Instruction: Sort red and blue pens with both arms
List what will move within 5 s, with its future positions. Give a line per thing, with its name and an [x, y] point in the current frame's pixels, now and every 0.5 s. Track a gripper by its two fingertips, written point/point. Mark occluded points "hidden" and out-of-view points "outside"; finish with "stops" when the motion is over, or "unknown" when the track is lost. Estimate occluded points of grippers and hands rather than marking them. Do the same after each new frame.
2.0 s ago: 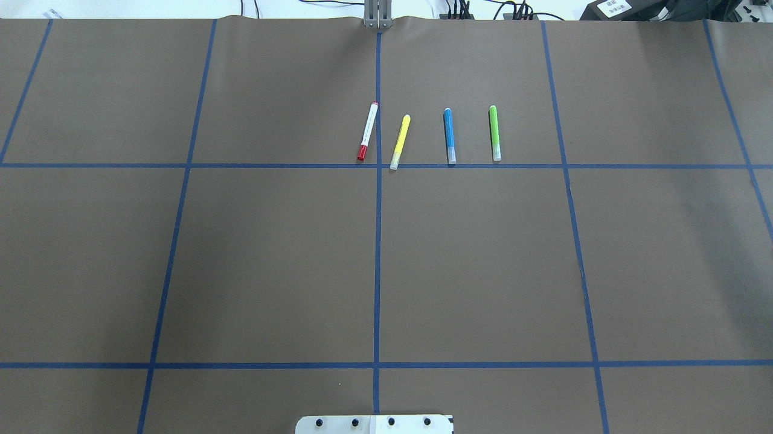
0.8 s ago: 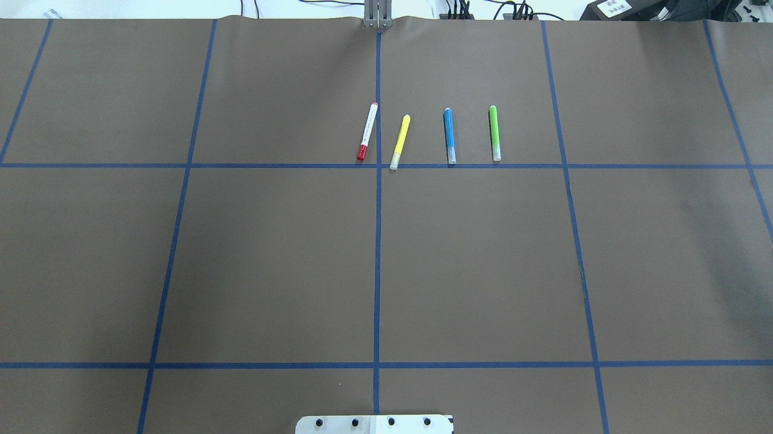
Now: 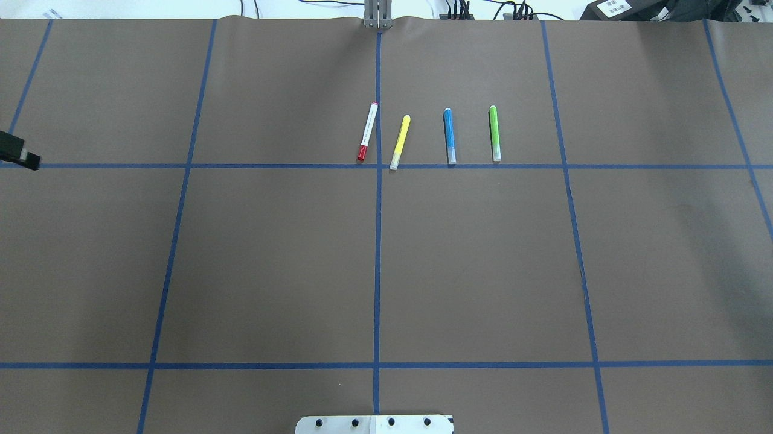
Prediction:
robot's left gripper: outside/[36, 164] [148, 172]/[193, 171] [279, 163]/[320, 165] [329, 148]/[360, 155] [351, 147]/[379, 155] [355, 144]/[379, 151] [357, 147]/[373, 151] [363, 147]/[369, 149] [368, 132]/[370, 132] [360, 138]/[362, 139] [352, 147]/[381, 155]
robot's right gripper: outside outside [771, 152]/outside [760, 153]/outside [753, 156]/outside [745, 163]/outside [741, 167]/outside [738, 169]/outside stops

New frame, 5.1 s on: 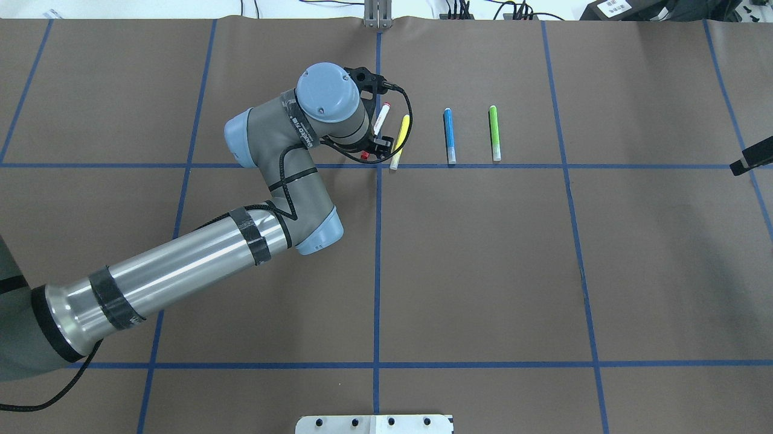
white pen with red cap: [376, 133] [376, 133] [376, 131] [380, 117] [281, 114] [181, 112] [73, 107] [0, 102] hidden hidden hidden
robot's left gripper: [352, 147]/[381, 155] [356, 145]/[381, 151] [367, 152]/[376, 154] [373, 138]/[381, 139] [334, 118]/[342, 119] [218, 128]/[226, 129] [59, 134]/[68, 136] outside outside outside outside
robot's right gripper: [735, 170]/outside [733, 173]/outside [733, 176]/outside [732, 177]/[772, 172] [729, 173]/[769, 169] [709, 160]/[750, 157] [672, 143]/[713, 142] [596, 126]/[640, 128] [518, 128]/[561, 132] [474, 125]/[515, 130] [455, 140]/[491, 143]

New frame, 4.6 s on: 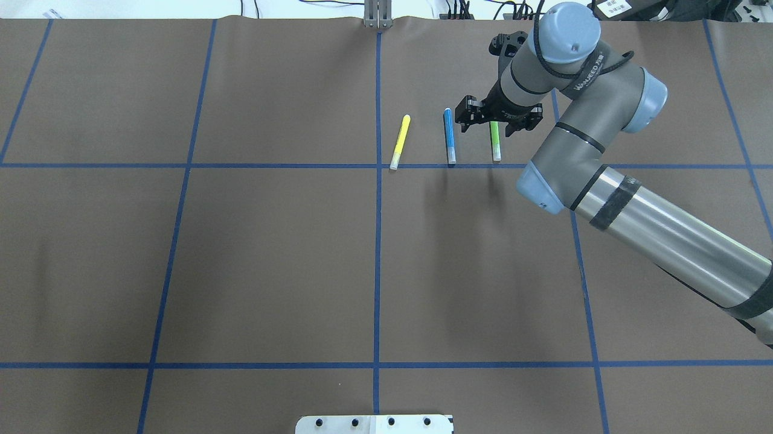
blue pen: [449, 136] [449, 136] [449, 136] [449, 136] [451, 136] [455, 135] [470, 112] [506, 110] [549, 119] [605, 127] [651, 133]
robot's right gripper: [465, 129]/[504, 133] [452, 143]/[489, 146] [443, 147]/[475, 150] [435, 148]/[465, 149] [443, 152]/[464, 154] [452, 154]/[459, 155] [459, 128]/[466, 130] [506, 122]/[514, 125] [546, 138]/[554, 141] [602, 144]/[609, 148] [633, 155]/[641, 159]

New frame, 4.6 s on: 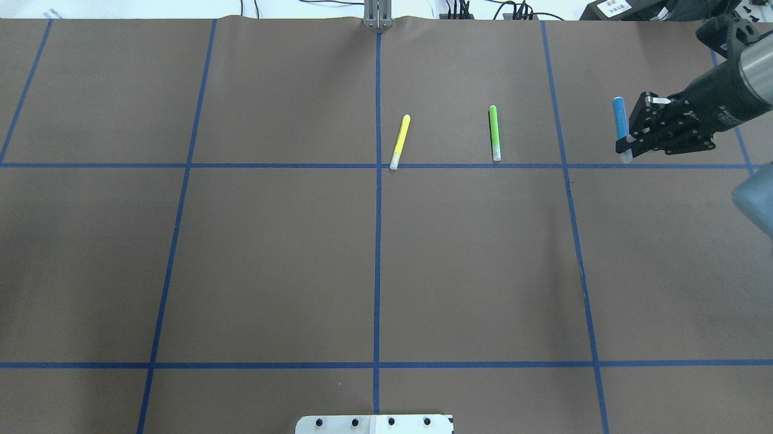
blue pen: [622, 129] [662, 135] [702, 141] [732, 146] hidden hidden hidden hidden hidden hidden hidden
robot's right gripper: [616, 148]/[624, 152] [641, 156]/[648, 160] [682, 162]/[690, 167] [747, 170]/[755, 173] outside outside outside outside outside outside outside

